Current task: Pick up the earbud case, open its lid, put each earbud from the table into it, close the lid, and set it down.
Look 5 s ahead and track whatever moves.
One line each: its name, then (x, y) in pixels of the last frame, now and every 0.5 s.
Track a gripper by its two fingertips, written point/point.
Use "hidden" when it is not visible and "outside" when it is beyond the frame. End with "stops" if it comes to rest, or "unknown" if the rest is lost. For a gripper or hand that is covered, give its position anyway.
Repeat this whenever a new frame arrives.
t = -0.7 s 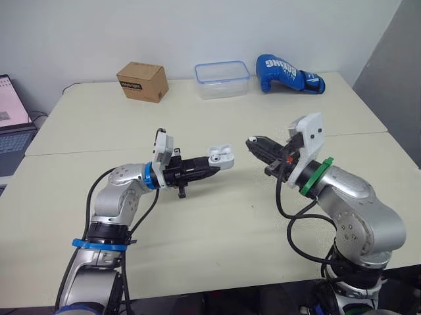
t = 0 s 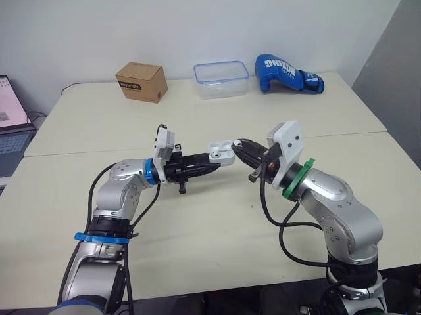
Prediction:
white earbud case: (222, 154) (223, 153) (224, 152) (224, 152) (225, 152) (225, 154) (225, 154) (222, 156) (222, 161) (219, 159) (216, 165)
white earbud: (237, 143) (233, 144) (231, 144) (232, 145) (231, 149) (231, 152) (231, 153) (228, 156) hidden hidden hidden
left gripper: (221, 165)/(218, 156) (223, 163)/(220, 155) (224, 163)/(220, 154) (224, 163)/(220, 154) (224, 162)/(220, 154) (224, 164)/(220, 155) (223, 165)/(219, 156) (221, 169)/(217, 159) (221, 169)/(217, 160) (218, 167)/(214, 159) (216, 171)/(212, 167)
right gripper: (232, 146)/(236, 140) (227, 147)/(231, 141) (225, 147)/(229, 141) (226, 148)/(231, 141) (220, 153)/(235, 136) (230, 123)/(237, 114) (232, 126)/(233, 124) (224, 144)/(225, 141) (223, 150)/(224, 147) (230, 148)/(231, 146) (260, 159)/(261, 157)

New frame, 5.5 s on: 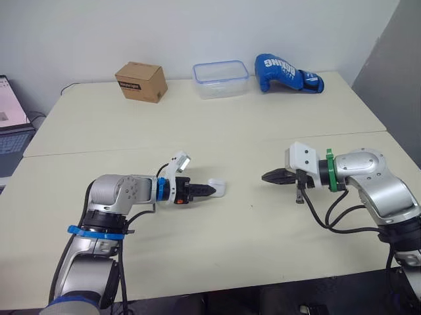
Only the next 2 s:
left gripper: (216, 191)/(214, 188) (217, 187)/(214, 184) (194, 195)/(186, 191) (166, 215)/(150, 211) (156, 229)/(136, 225)
right gripper: (261, 179)/(262, 177) (259, 182)/(261, 180) (261, 191)/(262, 189) (271, 210)/(272, 208) (281, 218)/(282, 215)

